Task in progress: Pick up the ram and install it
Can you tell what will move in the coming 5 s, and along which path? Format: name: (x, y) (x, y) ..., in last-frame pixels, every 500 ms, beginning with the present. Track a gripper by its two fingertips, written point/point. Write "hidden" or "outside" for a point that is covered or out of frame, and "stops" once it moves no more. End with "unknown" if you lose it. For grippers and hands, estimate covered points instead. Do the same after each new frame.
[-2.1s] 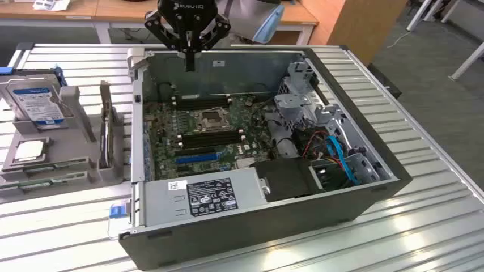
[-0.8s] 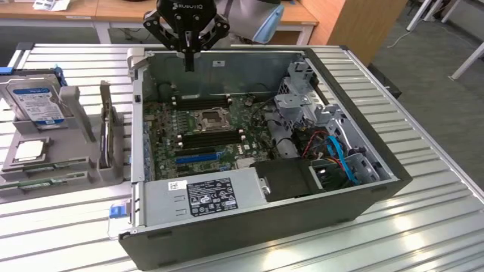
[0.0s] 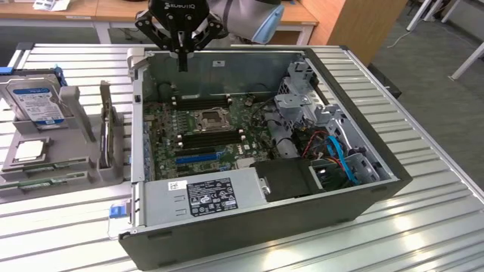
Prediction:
gripper: (184, 69)/(184, 69) (179, 69)/(178, 69) (173, 69)/(173, 69) (165, 69)/(165, 69) (157, 70)/(157, 70) (148, 70)/(148, 70) (139, 70)/(139, 70) (131, 70)/(130, 70) (124, 71)/(124, 71) (116, 71)/(116, 71) (108, 71)/(108, 71)

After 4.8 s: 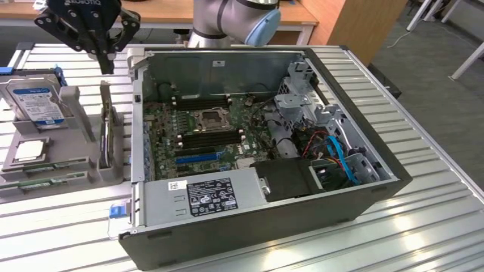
gripper: (111, 71)/(111, 71) (104, 71)/(103, 71) (97, 72)/(97, 72) (90, 72)/(90, 72) (85, 72)/(85, 72) (77, 73)/(77, 73) (69, 73)/(69, 73) (63, 74)/(63, 74) (56, 74)/(56, 74) (48, 74)/(48, 74) (42, 74)/(42, 74)

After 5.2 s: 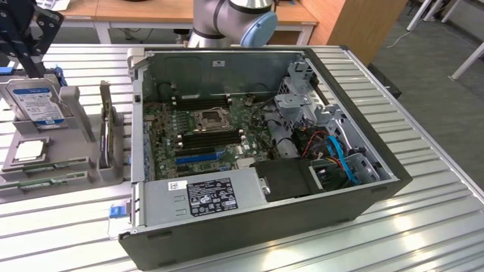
gripper: (42, 74)/(42, 74) (42, 74)/(42, 74) (38, 74)/(38, 74) (30, 75)/(30, 75) (23, 75)/(23, 75) (16, 76)/(16, 76) (8, 77)/(8, 77) (1, 77)/(1, 77) stops

